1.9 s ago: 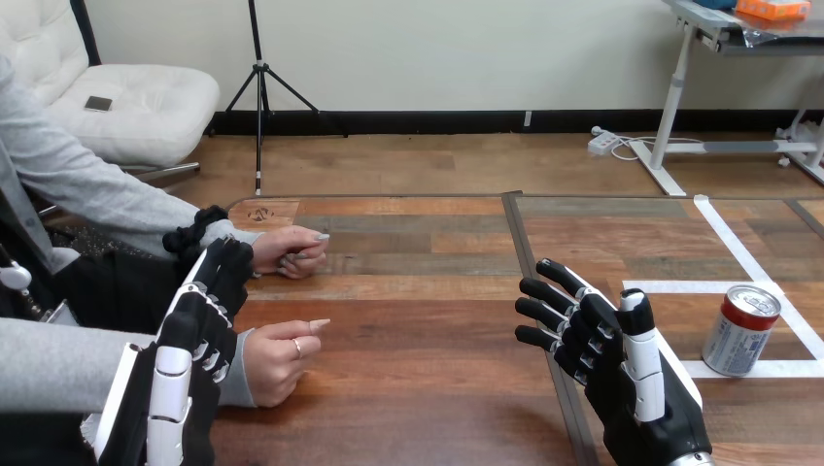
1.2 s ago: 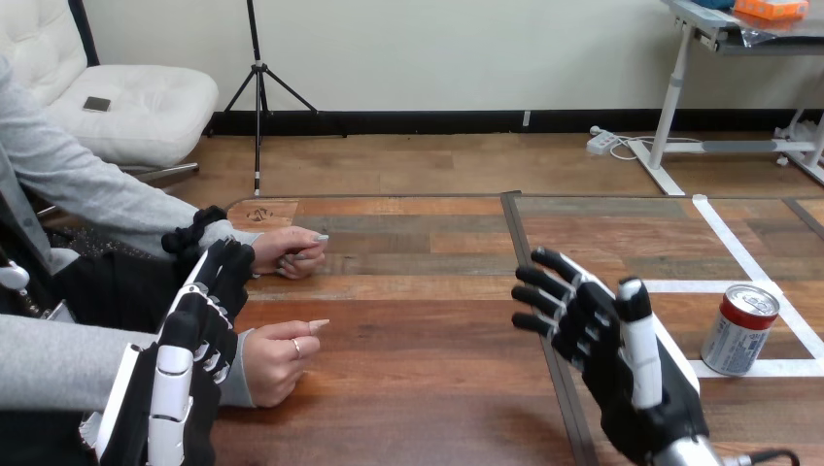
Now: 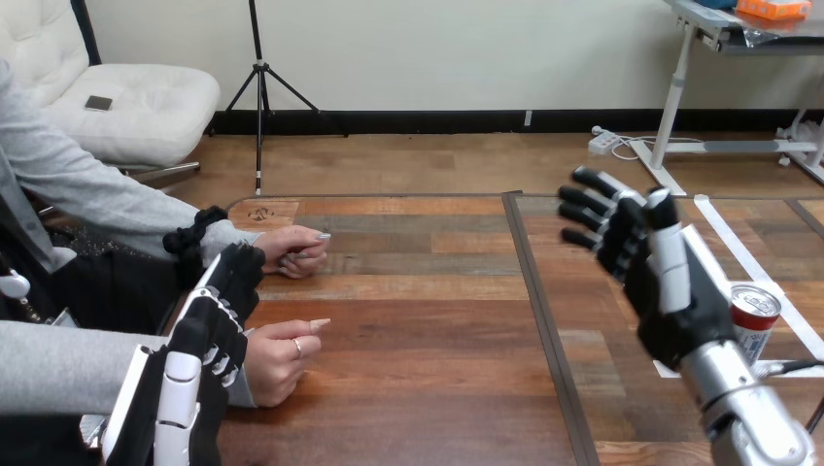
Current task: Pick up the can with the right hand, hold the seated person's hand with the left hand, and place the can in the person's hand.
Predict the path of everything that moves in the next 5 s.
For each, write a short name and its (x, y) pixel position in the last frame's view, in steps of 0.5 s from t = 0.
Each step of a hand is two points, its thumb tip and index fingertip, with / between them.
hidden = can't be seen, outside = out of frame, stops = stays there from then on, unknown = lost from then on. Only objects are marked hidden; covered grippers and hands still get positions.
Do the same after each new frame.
right robot hand: (658, 192)/(574, 173) (690, 165)/(610, 151) (700, 152)/(631, 149) (725, 153)/(668, 158) (749, 153)/(706, 167) (778, 157)/(746, 175) (786, 168)/(771, 200) (777, 177)/(796, 199) (757, 194)/(804, 202) (733, 219)/(804, 212) (717, 248)/(802, 226)

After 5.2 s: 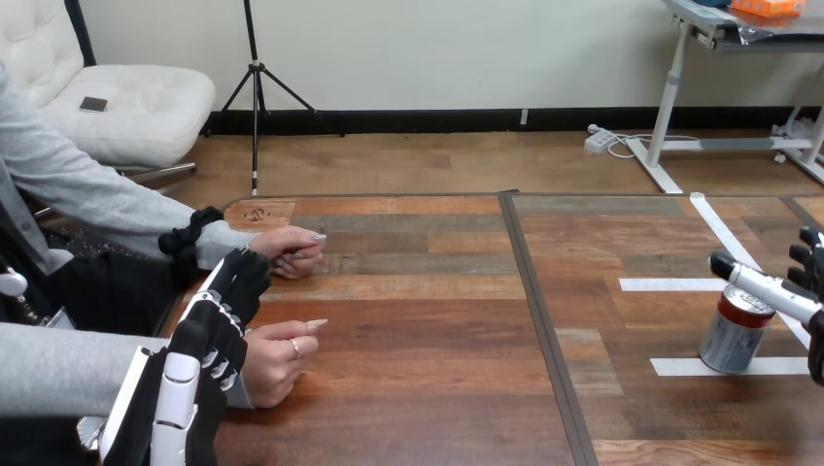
silver and red can: (740, 330) (740, 330) (740, 330) (740, 330) (740, 330) (740, 330) (740, 330) (739, 330) (736, 330) (731, 330) (720, 327)
left robot hand: (205, 304)/(249, 251) (202, 301)/(246, 248) (198, 297)/(243, 246) (197, 295)/(245, 242) (196, 295)/(245, 242) (194, 294)/(244, 243) (195, 294)/(245, 243) (196, 295)/(247, 241) (190, 293)/(243, 241) stops
right robot hand: (712, 260)/(802, 233) (698, 275)/(791, 242) (688, 288)/(780, 250) (677, 309)/(758, 267) (680, 311)/(752, 271) (684, 311)/(750, 274) (691, 317)/(750, 282) (689, 319)/(753, 287) (683, 320)/(751, 288) (677, 320)/(743, 287) (668, 317)/(729, 281)

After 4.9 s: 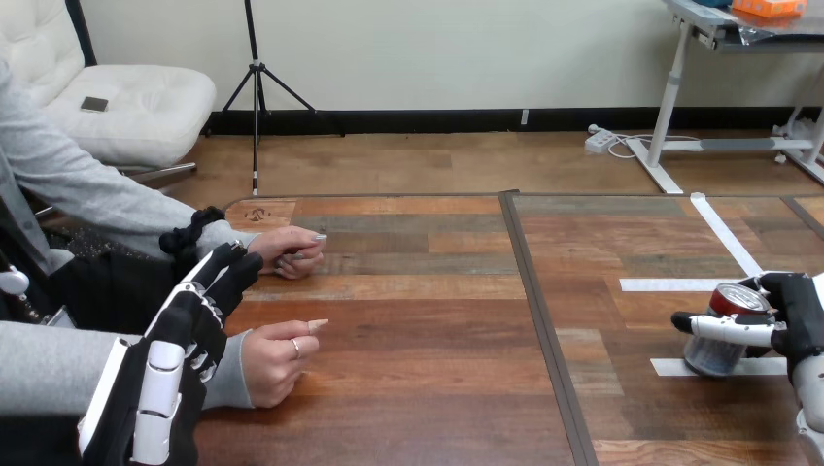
silver and red can: (725, 330) (701, 315) (682, 295) (667, 271) (651, 247) (640, 271) (634, 292) (629, 296) stops
left robot hand: (185, 293)/(239, 243) (185, 294)/(240, 245) (187, 295)/(242, 246) (189, 296)/(243, 247) (191, 296)/(245, 247) (197, 297)/(250, 248) (211, 307)/(260, 256) (251, 333)/(277, 264) (266, 369)/(251, 254) (270, 380)/(239, 237) (255, 376)/(242, 239)
right robot hand: (672, 319)/(735, 284) (653, 308)/(704, 269) (634, 292)/(677, 251) (617, 273)/(653, 231) (599, 254)/(630, 211) (589, 281)/(617, 237) (582, 305)/(607, 260) (579, 309)/(602, 264) stops

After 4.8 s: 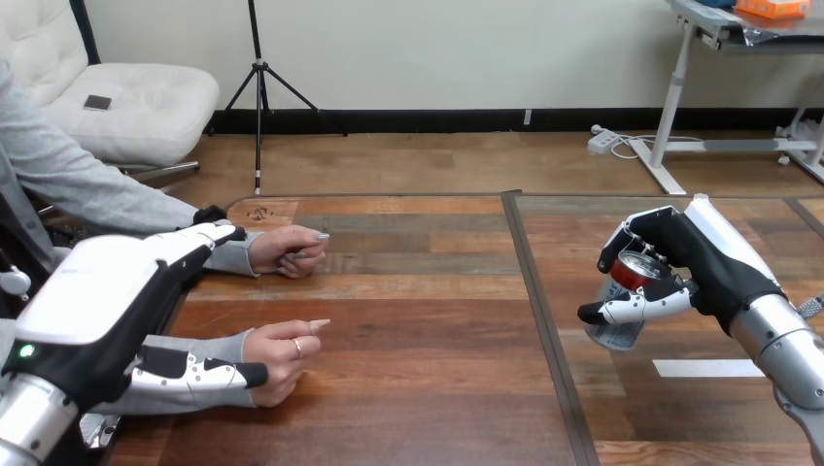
left robot hand: (265, 373)/(245, 234) (240, 379)/(237, 247) (226, 390)/(234, 272) (232, 401)/(246, 298) (237, 407)/(257, 309) (234, 411)/(263, 312) (223, 415)/(260, 318) (219, 413)/(256, 312) (215, 412)/(248, 310) (210, 408)/(238, 314) (207, 407)/(225, 314)
human hand (with ring) on the right: (328, 322)/(319, 348) (328, 322)/(318, 348) (330, 322)/(320, 348) (331, 323)/(321, 348) (332, 325)/(321, 350) (333, 327)/(322, 351) (340, 331)/(325, 354) (346, 336)/(330, 357) (354, 344)/(335, 363) (358, 351)/(338, 368) (363, 353)/(342, 368)

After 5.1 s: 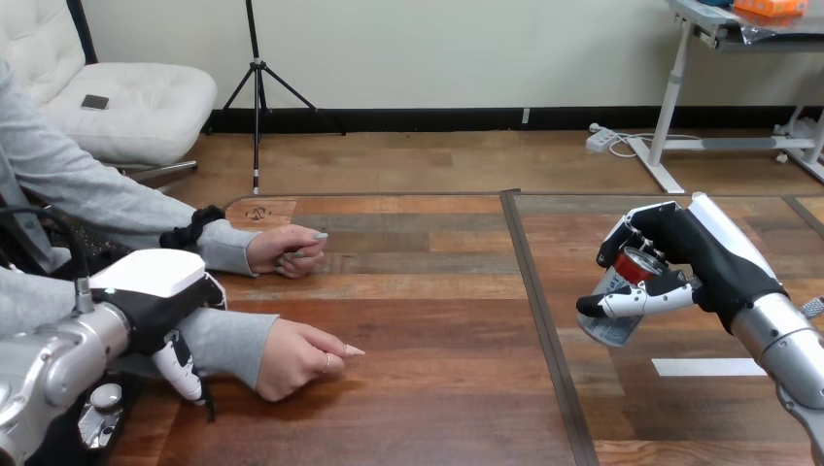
left robot hand: (206, 407)/(223, 314) (207, 407)/(222, 313) (210, 406)/(224, 313) (218, 395)/(227, 311) (223, 395)/(229, 312) (227, 395)/(231, 315) (233, 386)/(233, 305) (241, 375)/(238, 294) (250, 361)/(242, 280) (259, 349)/(249, 267) (269, 344)/(256, 259)
human hand (with ring) on the right: (364, 353)/(342, 368) (363, 350)/(343, 367) (364, 351)/(345, 369) (366, 348)/(347, 367) (368, 336)/(357, 368) (370, 321)/(384, 367) (369, 303)/(400, 356) (375, 287)/(411, 345) (384, 276)/(419, 333) (391, 265)/(429, 318) (402, 258)/(438, 308)

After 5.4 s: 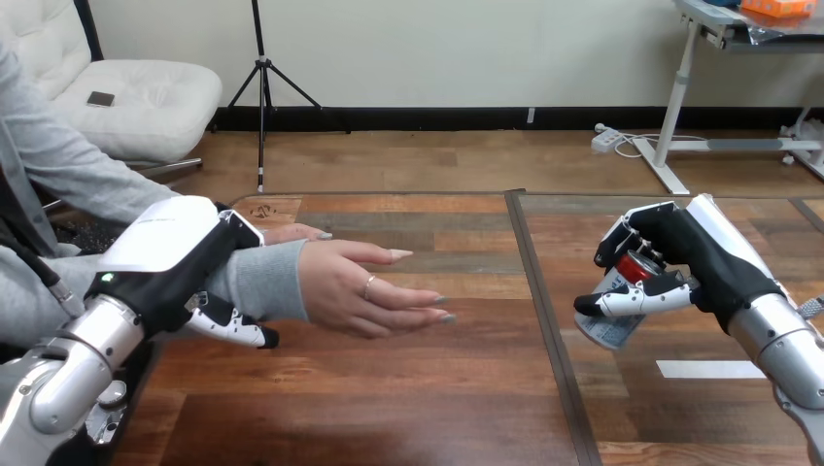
silver and red can: (619, 300) (612, 329) (610, 357) (630, 375) (646, 386) stops
left robot hand: (277, 340)/(263, 252) (287, 342)/(273, 252) (297, 344)/(284, 251) (305, 342)/(292, 248) (306, 336)/(291, 241) (306, 336)/(291, 241) (308, 335)/(295, 239) (316, 333)/(310, 237) (316, 333)/(315, 242) (314, 334)/(318, 247) (313, 335)/(319, 251)
right robot hand: (574, 304)/(597, 265) (553, 303)/(575, 264) (533, 299)/(553, 259) (520, 282)/(539, 241) (518, 279)/(537, 239) (518, 279)/(537, 239) (518, 279)/(536, 238) (513, 274)/(524, 222) (523, 276)/(531, 217) (536, 281)/(543, 216) (543, 283)/(550, 215)
human hand (with ring) on the right: (411, 252)/(445, 300) (421, 249)/(458, 302) (431, 246)/(470, 305) (438, 243)/(478, 305) (438, 233)/(482, 292) (438, 237)/(482, 292) (437, 240)/(480, 291) (434, 242)/(478, 291) (428, 249)/(464, 290) (420, 258)/(447, 289) (416, 264)/(436, 288)

